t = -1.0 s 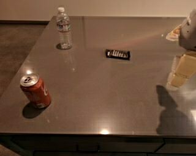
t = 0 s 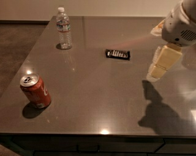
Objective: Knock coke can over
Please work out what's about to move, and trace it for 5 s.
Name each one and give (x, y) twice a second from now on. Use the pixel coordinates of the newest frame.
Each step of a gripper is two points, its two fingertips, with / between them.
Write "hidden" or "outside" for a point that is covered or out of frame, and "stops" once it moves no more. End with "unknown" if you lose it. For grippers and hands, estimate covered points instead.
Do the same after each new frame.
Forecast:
red coke can: (36, 91) (36, 91) (36, 91) (36, 91) (36, 91) (36, 91) (36, 91) (36, 90) (36, 87) (37, 85) (43, 77)
robot gripper: (151, 80)/(152, 33) (126, 87)/(126, 39) (101, 94)/(101, 45) (77, 101)/(78, 52) (57, 109)/(59, 60) (47, 109)/(52, 60) (38, 108)/(44, 61) (35, 105)/(41, 66) (34, 97)/(38, 76) (37, 94)/(40, 73) (43, 86)/(46, 66)

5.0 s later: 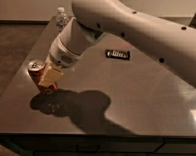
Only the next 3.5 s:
red coke can: (43, 77) (62, 69) (78, 63) (86, 62) (89, 65) (90, 66) (87, 71) (83, 76)
robot gripper: (43, 86)/(46, 66) (62, 77)/(63, 58) (79, 72)/(80, 54) (88, 71)/(87, 53) (91, 73)/(91, 55) (92, 74)/(91, 58) (96, 79)/(90, 55) (98, 84)/(88, 51)

